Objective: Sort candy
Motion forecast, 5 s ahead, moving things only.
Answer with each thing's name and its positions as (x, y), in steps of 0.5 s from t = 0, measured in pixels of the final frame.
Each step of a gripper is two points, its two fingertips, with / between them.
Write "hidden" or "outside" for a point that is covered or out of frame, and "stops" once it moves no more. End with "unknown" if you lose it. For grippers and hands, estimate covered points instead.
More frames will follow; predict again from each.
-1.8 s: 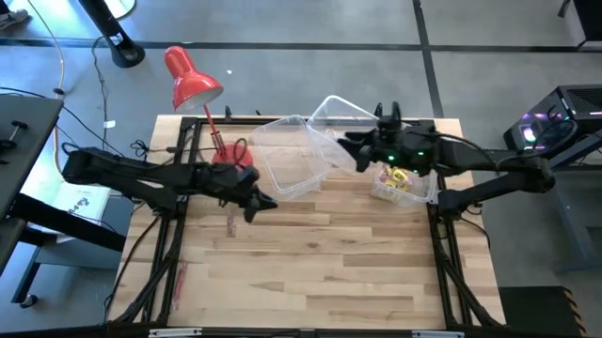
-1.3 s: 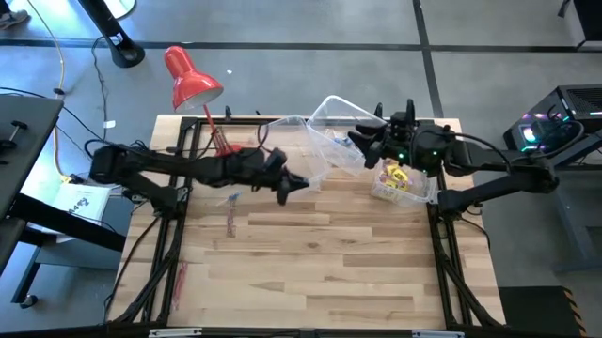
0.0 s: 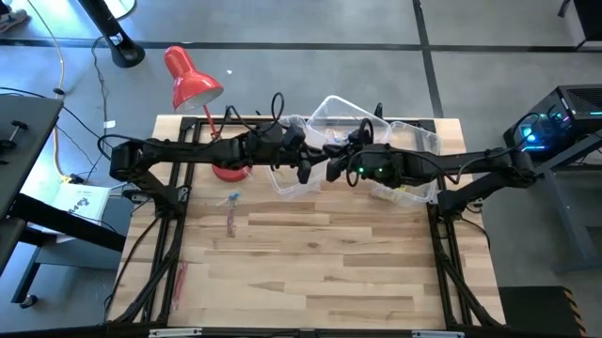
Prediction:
robot's left gripper: (325, 154)/(326, 156) (318, 151)/(322, 161) (284, 173)/(285, 183) (255, 164)/(256, 173) (247, 182)/(249, 191) (223, 190)/(233, 199) (227, 188)/(234, 198) (233, 197)/(233, 198) (258, 206)/(258, 206) (319, 186)/(319, 186) (349, 134)/(349, 134)
robot's right gripper: (323, 147)/(324, 147) (347, 136)/(347, 136) (394, 159)/(394, 159) (402, 177)/(402, 177) (401, 170)/(410, 169) (376, 150)/(387, 148) (367, 146)/(377, 144) (365, 151)/(375, 148) (362, 160)/(371, 157) (368, 152)/(374, 146) (386, 143)/(396, 140)

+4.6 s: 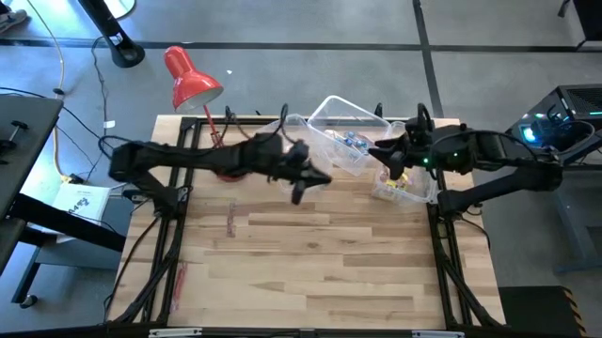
clear container of blue lollipops: (348, 134) (348, 134) (348, 134) (348, 134) (344, 134) (342, 134) (342, 134) (339, 133) stops
clear container of yellow candies: (406, 164) (406, 164) (406, 164) (406, 164) (406, 168) (406, 169) (405, 171) (401, 180) (393, 177) stops
robot's left gripper: (329, 181)/(329, 181) (351, 127)/(351, 127) (350, 125)/(356, 130) (350, 146)/(351, 151) (332, 135)/(328, 145) (327, 127)/(322, 137) (327, 127)/(322, 137) (327, 120)/(324, 130) (325, 109)/(324, 118) (323, 115)/(322, 125) (314, 178)/(312, 189)
robot's right gripper: (368, 150)/(374, 144) (391, 140)/(402, 139) (399, 161)/(411, 160) (406, 185)/(418, 183) (402, 195)/(412, 191) (395, 182)/(404, 175) (403, 199)/(409, 191) (399, 210)/(404, 202) (396, 191)/(402, 182) (385, 176)/(391, 169) (395, 163)/(403, 158)

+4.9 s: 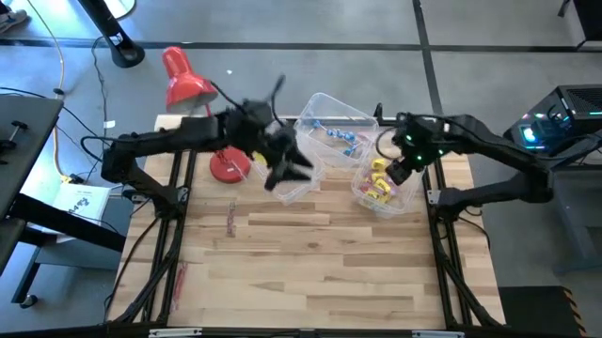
clear container of yellow candies: (390, 176) (390, 176) (390, 176) (390, 176) (383, 204) stops
blue lollipop: hidden hidden hidden hidden (365, 237) (381, 228) (392, 222) (392, 223) (389, 225) (390, 225) hidden
robot's left gripper: (312, 165)/(310, 176) (306, 217)/(305, 227) (298, 218)/(300, 228) stops
robot's right gripper: (389, 175)/(395, 170) (378, 180)/(384, 175) (373, 206)/(378, 197) (370, 207)/(375, 199) (372, 211)/(372, 210) (382, 199)/(383, 198) (367, 216)/(368, 215) (355, 218)/(362, 211) (388, 207)/(398, 197) (390, 220)/(399, 211) (386, 227)/(394, 218)

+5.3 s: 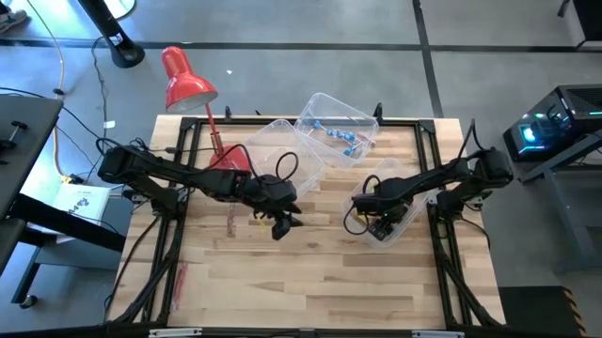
pink wrapped candy stick: (230, 220) (230, 220) (230, 220) (230, 220) (230, 220) (230, 220) (230, 220) hidden hidden (234, 216) (250, 196)
robot's left gripper: (300, 213)/(302, 224) (301, 205)/(304, 215) (300, 202)/(303, 212) (280, 171)/(280, 182) (277, 175)/(276, 187) (286, 172)/(291, 182) (295, 204)/(297, 211) (235, 225)/(236, 226) (220, 217)/(233, 222) (227, 218)/(231, 218) (257, 218)/(257, 218)
robot's right gripper: (387, 231)/(395, 222) (392, 227)/(394, 225) (394, 221)/(396, 218) (367, 189)/(369, 186) (331, 129)/(337, 124) (333, 128)/(340, 122) (347, 157)/(353, 151) (341, 167)/(347, 160) (340, 166)/(346, 159) (341, 166)/(346, 159) (345, 167)/(350, 160)

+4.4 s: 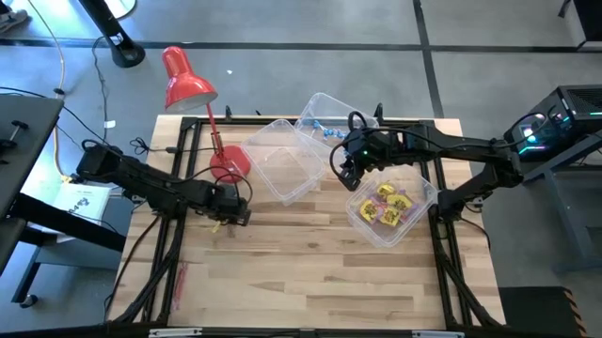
pink wrapped candy stick: (230, 220) (247, 200) (263, 180) (276, 173) (283, 175) stops
pink wrapped candy stick: (180, 284) (180, 284) (180, 284) (180, 284) (180, 284) (180, 284) (180, 284) hidden (201, 294) (201, 294) hidden
robot's left gripper: (225, 217)/(235, 219) (248, 224)/(248, 224) (274, 158)/(275, 159) (255, 180)/(263, 188) (210, 243)/(220, 250) (183, 264)/(194, 272) (178, 270)/(189, 278) (197, 271)/(205, 275) (207, 271)/(215, 274) (196, 282)/(207, 286) (202, 284)/(211, 287)

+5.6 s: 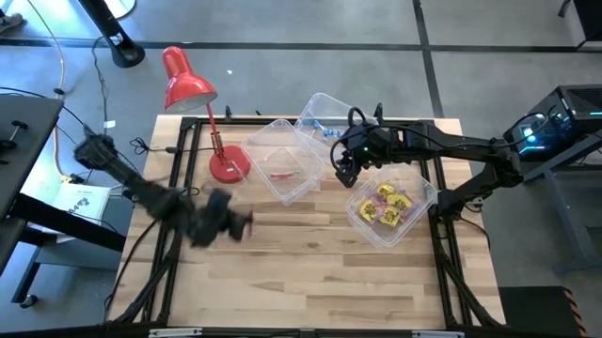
pink wrapped candy stick: (250, 223) (279, 166) (291, 165) stops
pink wrapped candy stick: (239, 170) hidden hidden (239, 170) hidden hidden hidden (245, 214) (255, 196) (269, 173) (282, 150)
robot's left gripper: (251, 223)/(251, 224) (281, 149)/(283, 150) (265, 164)/(273, 172) (234, 177)/(245, 179) (235, 180)/(246, 178) (237, 179)/(248, 176) (243, 182)/(244, 182) (244, 205)/(244, 205) (258, 211)/(258, 211) (279, 167)/(279, 167) (276, 159)/(276, 159)
robot's right gripper: (337, 163)/(342, 156) (324, 154)/(330, 147) (324, 153)/(330, 147) (327, 155)/(333, 149) (328, 152)/(334, 146) (324, 150)/(330, 144) (323, 149)/(329, 143) (324, 149)/(329, 143) (323, 143)/(330, 137) (319, 136)/(325, 131) (319, 137)/(325, 132)

